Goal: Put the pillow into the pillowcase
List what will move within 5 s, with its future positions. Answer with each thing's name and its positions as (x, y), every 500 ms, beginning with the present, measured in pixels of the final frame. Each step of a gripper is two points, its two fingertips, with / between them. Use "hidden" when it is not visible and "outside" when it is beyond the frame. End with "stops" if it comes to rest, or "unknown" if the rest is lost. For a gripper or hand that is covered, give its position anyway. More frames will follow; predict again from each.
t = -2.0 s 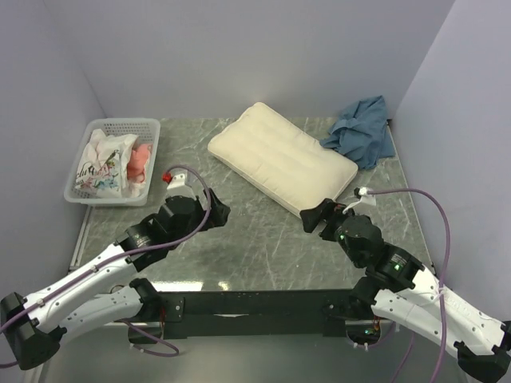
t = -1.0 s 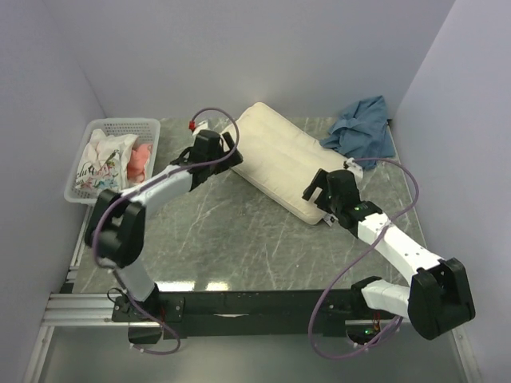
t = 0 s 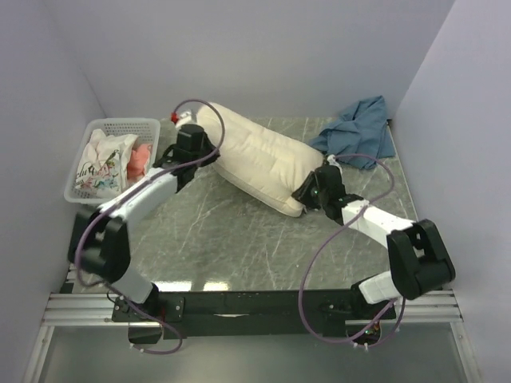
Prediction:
cream pillow: (260, 160) (196, 165) (182, 165) (181, 165) (177, 166) stops
blue pillowcase: (357, 135) (356, 136) (354, 136) (353, 137) (350, 139) (312, 163) (299, 176) (283, 178) (272, 177) (272, 177) (280, 170)
robot's left gripper: (215, 150)/(215, 150) (145, 161)/(148, 159) (134, 174)/(150, 158) (134, 174)/(157, 157) (152, 161)/(176, 151) (239, 182)/(262, 184) (275, 184)/(285, 186) (215, 134)/(215, 134) (198, 138)/(198, 138) (197, 139)/(197, 139) (171, 115)/(171, 115)
robot's right gripper: (295, 195)/(299, 198) (250, 185)/(265, 187) (333, 154)/(348, 163) (339, 152)/(352, 162) (335, 146)/(335, 146) (314, 135)/(314, 135) (308, 146)/(308, 146) (298, 163)/(319, 169) (303, 210)/(317, 218) (287, 216)/(289, 217) (345, 122)/(345, 122)

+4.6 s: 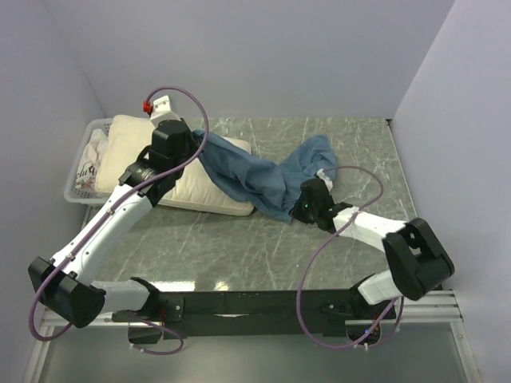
blue pillowcase: (271, 176) (283, 168) (295, 159) (306, 154) (304, 156) (299, 181) (299, 183) (299, 191) (299, 191) (312, 190) (326, 190)
robot's left gripper: (194, 138)/(194, 138) (164, 110)/(164, 110) (162, 103)/(162, 103) (226, 74)/(226, 74) (241, 173)/(241, 173) (241, 255)/(241, 255) (238, 247)/(238, 247) (227, 265)/(227, 265) (227, 266)/(229, 266) (256, 267)/(256, 267) (281, 271)/(281, 271)
robot's right gripper: (291, 212)/(291, 212) (375, 112)/(375, 112) (390, 108)/(390, 108) (406, 81)/(406, 81) (366, 176)/(374, 185) (313, 207)/(326, 214) (313, 194)/(326, 201) (242, 175)/(257, 176) (229, 179)/(231, 179) (288, 184)/(288, 184) (301, 201)/(301, 201)

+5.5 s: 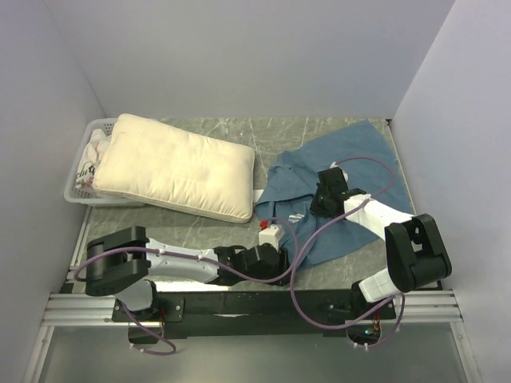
blue pillowcase: (334, 196) (332, 200) (332, 200) (332, 200) (331, 199) (328, 193) (327, 191) stops
robot's left gripper: (281, 275)/(293, 278) (243, 239)/(267, 238) (257, 215)/(267, 216) (260, 201)/(274, 203) (263, 182)/(265, 182) (263, 151)/(265, 151) (251, 153)/(272, 153) (219, 143)/(245, 142) (218, 170)/(241, 176) (224, 171)/(224, 171) (212, 170)/(212, 170)
robot's right gripper: (311, 212)/(311, 212) (293, 200)/(293, 200) (292, 199)/(292, 199) (293, 202)/(293, 202) (293, 204)/(293, 204) (294, 199)/(301, 201) (283, 196)/(293, 199) (283, 194)/(291, 196) (282, 196)/(291, 198) (284, 195)/(287, 196) (284, 192)/(284, 192)

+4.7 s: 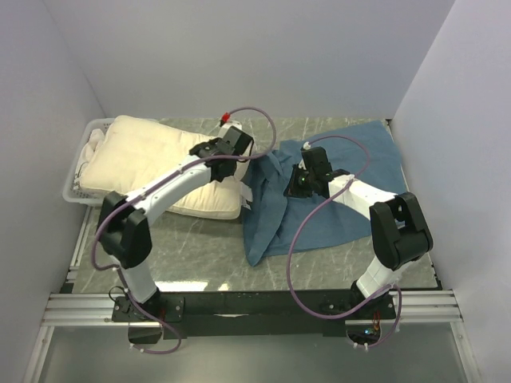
cream pillow: (166, 167) (169, 176) (173, 182) (179, 179) (190, 177) (194, 177) (195, 177) (201, 180) (217, 189) (224, 193) (239, 204)
blue pillowcase: (324, 191) (324, 191) (324, 191) (327, 191) (329, 191) (329, 191) (329, 191) (330, 189) (336, 192) (340, 193) (350, 197)
robot's left gripper: (216, 167)/(216, 167) (216, 179)/(216, 179) (222, 197)/(222, 197) (230, 190)/(230, 190) (241, 179)/(241, 179) (245, 185)/(245, 185) (245, 184)/(245, 184) (251, 184)/(251, 184) (240, 184)/(264, 181) (206, 191)/(231, 188) (232, 204)/(232, 204)
robot's right gripper: (285, 194)/(285, 194) (282, 186)/(282, 186) (280, 183)/(280, 183) (264, 193)/(264, 193) (263, 196)/(263, 196) (266, 203)/(278, 203) (272, 223)/(272, 223) (256, 199)/(256, 199) (269, 212)/(269, 212) (278, 212)/(283, 212) (285, 171)/(300, 173)

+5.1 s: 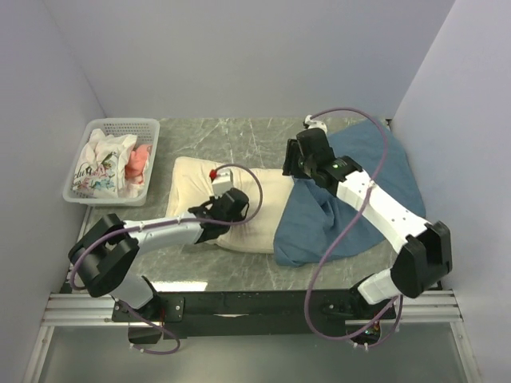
cream pillow: (241, 206) (245, 210) (247, 210) (249, 212) (250, 221) (247, 224) (239, 213) (238, 209) (239, 207) (239, 208) (241, 212)
blue pillowcase: (351, 197) (353, 199) (354, 199) (356, 200) (353, 202) (345, 185) (340, 186) (339, 187) (341, 188) (347, 196) (351, 196)
robot's left gripper: (236, 210)/(236, 210) (240, 214)/(240, 214) (243, 214)/(243, 214) (244, 215)/(244, 215) (244, 221)/(244, 221) (236, 211)/(236, 211) (229, 208)/(229, 208) (231, 208)/(231, 208) (230, 206)/(230, 206) (229, 200)/(229, 200) (232, 223)/(241, 221)
robot's right gripper: (285, 168)/(301, 169) (291, 218)/(301, 217) (301, 196)/(315, 197) (298, 187)/(310, 187) (292, 180)/(292, 180) (244, 173)/(244, 173) (272, 196)/(292, 196) (276, 237)/(293, 237) (282, 250)/(282, 250) (266, 278)/(266, 278) (271, 250)/(276, 249)

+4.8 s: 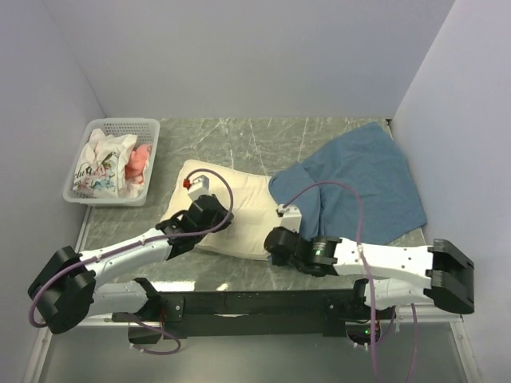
cream pillow: (240, 212) (242, 213) (243, 213) (245, 212) (243, 211) (233, 211) (231, 215) (232, 218) (235, 214) (228, 206) (219, 201)
blue pillowcase: (351, 195) (349, 197) (349, 198) (349, 199) (344, 202) (332, 204) (328, 205) (326, 204) (328, 195) (325, 188) (315, 182)
robot's left gripper: (232, 215)/(232, 215) (199, 218)/(222, 207) (163, 221)/(187, 206) (170, 214)/(194, 202) (194, 202)/(194, 202) (180, 185)/(180, 185) (172, 205)/(172, 205) (174, 206)/(174, 206) (180, 207)/(180, 207) (182, 198)/(202, 193) (204, 184)/(230, 189)
robot's right gripper: (272, 252)/(272, 252) (268, 251)/(284, 247) (273, 203)/(293, 200) (282, 214)/(299, 210) (278, 193)/(278, 193) (236, 190)/(236, 190) (265, 220)/(286, 215) (253, 273)/(273, 263) (270, 233)/(270, 233) (263, 152)/(263, 152) (249, 168)/(249, 168)

